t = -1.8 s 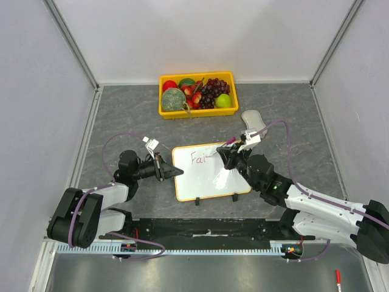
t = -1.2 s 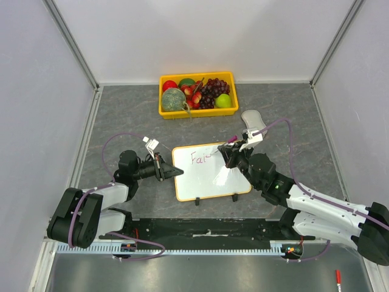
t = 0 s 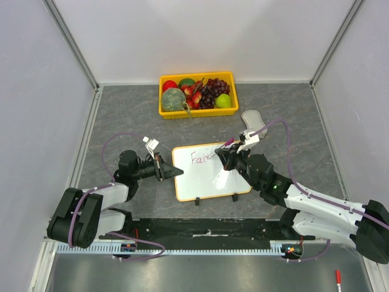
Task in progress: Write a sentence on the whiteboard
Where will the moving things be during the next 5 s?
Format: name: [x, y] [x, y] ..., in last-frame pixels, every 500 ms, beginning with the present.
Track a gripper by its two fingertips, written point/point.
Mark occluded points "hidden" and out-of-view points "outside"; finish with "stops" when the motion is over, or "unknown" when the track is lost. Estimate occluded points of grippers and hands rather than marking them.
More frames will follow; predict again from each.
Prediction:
marker with magenta cap: [221, 148] [222, 151] [223, 148] [225, 143] [227, 139] [226, 141] [226, 147] [226, 149] [227, 148] stops
robot's right gripper: [218, 149]/[218, 149] [219, 151]/[219, 151] [220, 151]/[220, 151] [223, 142]/[223, 142] [225, 139]/[225, 139] [223, 141]/[223, 141] [224, 147]/[224, 147] [223, 151]/[223, 151] [224, 147]/[224, 147] stops

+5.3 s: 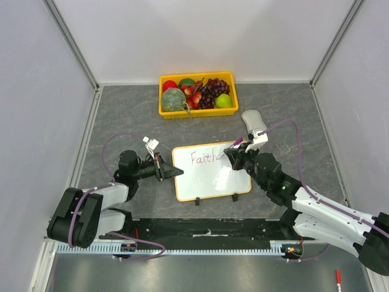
marker with magenta cap: [230, 148] [232, 149] [232, 148] [233, 148] [235, 147] [237, 146] [238, 145] [238, 147] [238, 149] [238, 145] [238, 142]
robot's right gripper: [227, 149]/[227, 149] [229, 150]/[229, 150] [229, 147]/[229, 147] [230, 148]/[230, 148] [234, 147]/[234, 147] [237, 144]/[237, 144] [236, 145]/[236, 145] [236, 147]/[236, 147] [235, 150]/[235, 150] [235, 143]/[235, 143] [235, 142]/[235, 142]

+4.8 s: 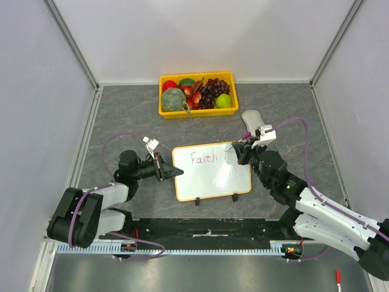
robot's right gripper: [235, 142]/[235, 142] [235, 142]/[235, 142] [239, 141]/[239, 141] [239, 145]/[239, 145] [238, 147]/[238, 147] [238, 150]/[238, 150] [238, 148]/[238, 148] [238, 146]/[238, 146] stops

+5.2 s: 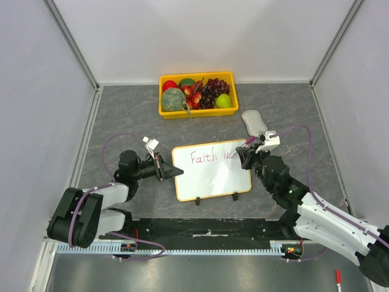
marker with magenta cap: [242, 147] [246, 148] [247, 147] [246, 148] [245, 148] [239, 149] [230, 150] [220, 154] [214, 158] [212, 160] [208, 162]
robot's right gripper: [239, 148]/[239, 148] [243, 148]/[243, 148] [244, 147]/[244, 147] [243, 148]/[243, 148] [242, 149]/[242, 149] [238, 150]/[238, 150] [229, 149]/[229, 149] [216, 154]/[216, 154] [210, 159]/[210, 159] [211, 159]/[211, 159] [204, 163]/[204, 163]

